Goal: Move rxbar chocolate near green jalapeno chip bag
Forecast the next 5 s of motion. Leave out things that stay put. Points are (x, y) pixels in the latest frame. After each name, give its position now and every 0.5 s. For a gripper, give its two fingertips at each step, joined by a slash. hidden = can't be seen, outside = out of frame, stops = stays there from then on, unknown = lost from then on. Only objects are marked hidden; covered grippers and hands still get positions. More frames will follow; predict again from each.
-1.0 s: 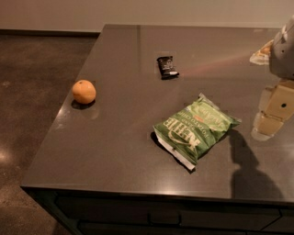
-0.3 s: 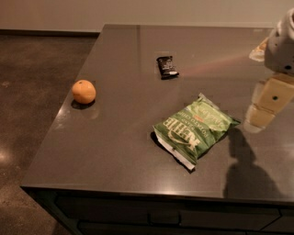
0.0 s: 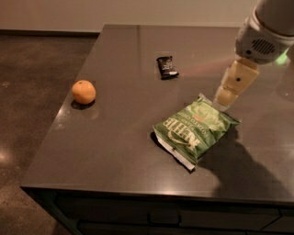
robot gripper with tan fingers: (219, 108)/(240, 51) (191, 95)/(223, 51) (174, 88)/(212, 52) (163, 83)/(205, 54) (152, 79)/(198, 56) (150, 78)/(195, 57) (151, 76)/(195, 58) (152, 76)/(192, 60) (157, 78)/(183, 67) (165, 76)/(179, 69) (170, 77)/(179, 70)

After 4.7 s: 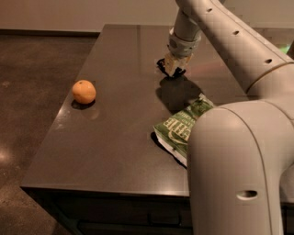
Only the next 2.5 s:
black rxbar chocolate bar: (171, 68) (171, 70) (171, 76) (173, 84) (176, 91) (179, 98)
robot gripper with tan fingers: (170, 75)/(179, 68) (170, 77)/(179, 70) (171, 83)/(180, 76) (174, 90)/(182, 82) (177, 97)/(185, 89) (175, 103)/(189, 92)

